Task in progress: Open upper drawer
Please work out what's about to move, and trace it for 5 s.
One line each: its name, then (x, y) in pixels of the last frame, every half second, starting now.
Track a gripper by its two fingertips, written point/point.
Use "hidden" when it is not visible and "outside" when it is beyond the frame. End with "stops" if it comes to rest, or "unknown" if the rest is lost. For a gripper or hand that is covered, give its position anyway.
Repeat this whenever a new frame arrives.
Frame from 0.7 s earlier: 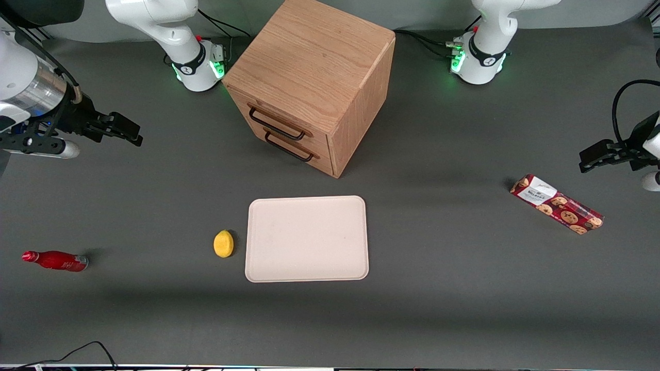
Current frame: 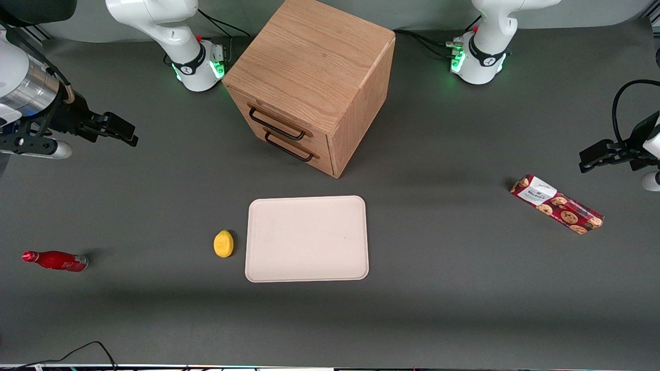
wooden upper drawer with black handle: (304, 86) (304, 86) (304, 86) (304, 86) (304, 86) (304, 86) (304, 86) (304, 86) (302, 88) (294, 100) (283, 116)
gripper: (98, 139)/(135, 143) (136, 126)/(173, 117) (200, 129)/(224, 99) (229, 149)/(245, 117) (251, 153)/(266, 124) (256, 147)/(271, 120) (257, 147)/(272, 122) (260, 149)/(276, 124) (261, 152)/(277, 127) (251, 169)/(269, 145) (236, 186)/(256, 163)

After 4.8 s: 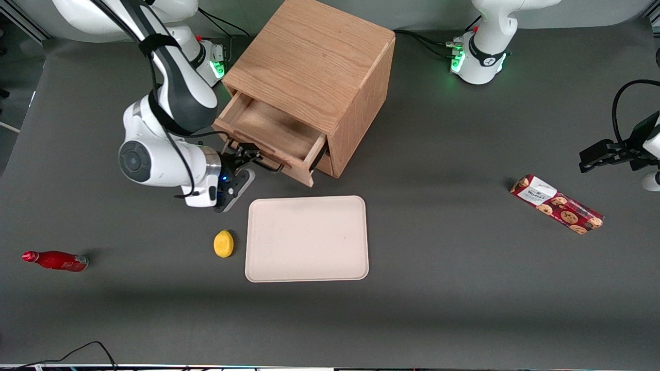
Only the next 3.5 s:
wooden upper drawer with black handle: (287, 111) (277, 126) (266, 140) (260, 149) (257, 154) stops
gripper: (242, 181)/(261, 158) (225, 196)/(245, 174) (210, 214)/(232, 192) (196, 227)/(219, 204) (185, 237)/(208, 211) (159, 218)/(186, 190) (126, 150)/(163, 142) (92, 134)/(132, 133)

